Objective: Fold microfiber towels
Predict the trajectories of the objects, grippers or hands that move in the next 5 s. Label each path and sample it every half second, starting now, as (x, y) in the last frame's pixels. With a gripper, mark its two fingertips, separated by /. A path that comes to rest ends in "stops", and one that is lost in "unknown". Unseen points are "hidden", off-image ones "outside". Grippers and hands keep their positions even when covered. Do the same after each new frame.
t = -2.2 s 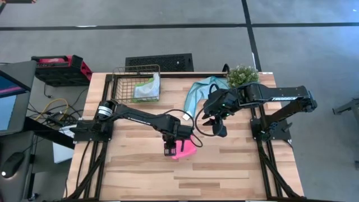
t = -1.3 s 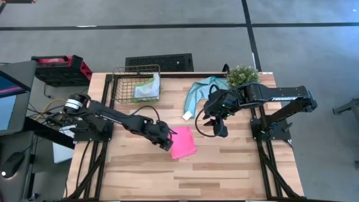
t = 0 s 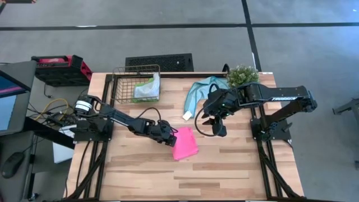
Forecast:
pink microfiber towel: (184, 143) (182, 142) (172, 137) (167, 135) (167, 135) (167, 135) (167, 135) (166, 135) (161, 130) (155, 122) (147, 103)
robot's left gripper: (169, 140)/(173, 142) (170, 138)/(170, 139) (158, 131)/(158, 131) (155, 130)/(156, 131) (157, 130)/(161, 131) (153, 128)/(157, 129) (157, 129)/(161, 130) (156, 131)/(159, 133) (154, 129)/(154, 129) (150, 118)/(150, 118) (145, 99)/(145, 99)

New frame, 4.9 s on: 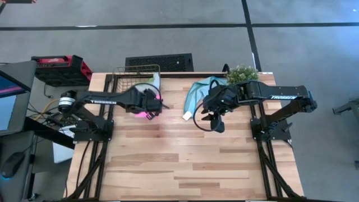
pink microfiber towel: (148, 105) (145, 93) (145, 89) stops
robot's left gripper: (145, 102)/(145, 102) (139, 84)/(139, 84) (143, 78)/(143, 78) (142, 79)/(142, 79) (141, 77)/(145, 79) (145, 73)/(150, 76) (146, 84)/(150, 86) (147, 84)/(151, 87) (157, 89)/(160, 93) (188, 114)/(187, 120) (193, 117)/(193, 122)

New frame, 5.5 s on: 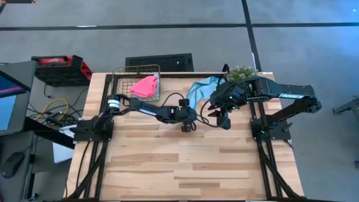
light blue microfiber towel with white tag: (204, 94) (203, 95) (201, 96) (199, 99) (190, 108) (184, 116) (182, 118) (180, 117) (174, 120) (169, 119) (166, 117)
robot's left gripper: (192, 111)/(193, 116) (192, 113)/(192, 116) (188, 114)/(188, 114) (177, 109)/(177, 109) (173, 115)/(173, 115) (171, 115)/(171, 115) (169, 116)/(169, 116) (170, 114)/(170, 114) (166, 108)/(166, 108) (164, 102)/(164, 102) (158, 95)/(158, 95)
robot's right gripper: (208, 116)/(208, 110) (208, 116)/(208, 110) (210, 117)/(210, 110) (208, 118)/(207, 112) (181, 118)/(181, 112) (171, 122)/(170, 115) (173, 117)/(172, 111) (171, 119)/(170, 113) (173, 122)/(171, 116) (175, 125)/(173, 119) (177, 124)/(175, 119)

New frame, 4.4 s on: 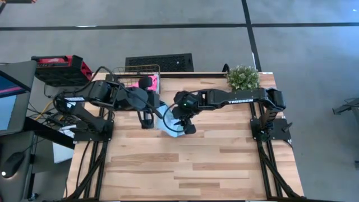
light blue microfiber towel with white tag: (170, 120) (167, 118) (162, 113) (165, 115) (177, 106) (196, 86) (191, 114) (189, 135) (187, 141) stops
robot's left gripper: (165, 104)/(165, 104) (160, 97)/(160, 97) (156, 92)/(156, 92) (152, 93)/(152, 93) (160, 91)/(160, 91) (171, 72)/(171, 72) (164, 118)/(164, 118) (163, 141)/(163, 141) (163, 156)/(163, 156) (163, 154)/(163, 154) (167, 143)/(167, 143)
robot's right gripper: (174, 125)/(172, 119) (177, 124)/(175, 118) (177, 122)/(176, 117) (184, 117)/(184, 117) (208, 96)/(208, 96) (223, 79)/(223, 79) (220, 116)/(220, 115) (216, 141)/(216, 141) (217, 152)/(217, 152) (217, 146)/(217, 146) (218, 135)/(218, 135)

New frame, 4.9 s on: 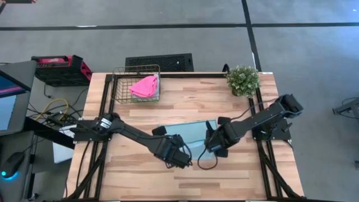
light blue microfiber towel with white tag: (188, 141) (188, 140) (188, 139) (188, 139) (188, 139) (188, 139) (188, 139) (185, 139) (176, 141) (171, 142) (167, 143)
robot's left gripper: (167, 145)/(167, 145) (164, 140)/(164, 140) (160, 135)/(160, 135) (160, 129)/(162, 132) (157, 134)/(160, 138) (155, 137)/(158, 142) (154, 138)/(157, 142) (154, 140)/(157, 144) (151, 145)/(154, 149) (148, 147)/(152, 151) (148, 148)/(151, 152)
robot's right gripper: (219, 137)/(219, 137) (215, 132)/(215, 132) (213, 128)/(213, 128) (212, 128)/(213, 124) (218, 152)/(216, 145) (219, 154)/(217, 148) (221, 151)/(220, 146) (212, 146)/(212, 145) (188, 136)/(188, 136) (172, 140)/(172, 140) (159, 146)/(159, 146)

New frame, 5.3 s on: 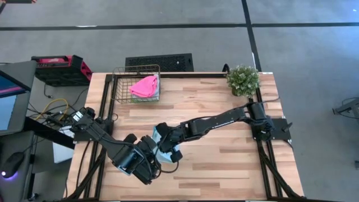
robot's left gripper: (147, 149)/(151, 153) (147, 149)/(151, 153) (146, 151)/(150, 154) (146, 151)/(150, 154) (146, 151)/(150, 154) (144, 154)/(149, 157) (149, 160)/(152, 163) (149, 152)/(153, 155) (152, 152)/(155, 154) (154, 151)/(155, 153) (151, 139)/(151, 140)
robot's right gripper: (159, 147)/(158, 146) (159, 147)/(157, 143) (175, 142)/(173, 135) (167, 138)/(166, 131) (159, 132)/(159, 126) (177, 132)/(176, 125) (184, 137)/(183, 129) (184, 138)/(182, 130) (185, 138)/(183, 131) (185, 138)/(184, 130) (192, 134)/(191, 127)

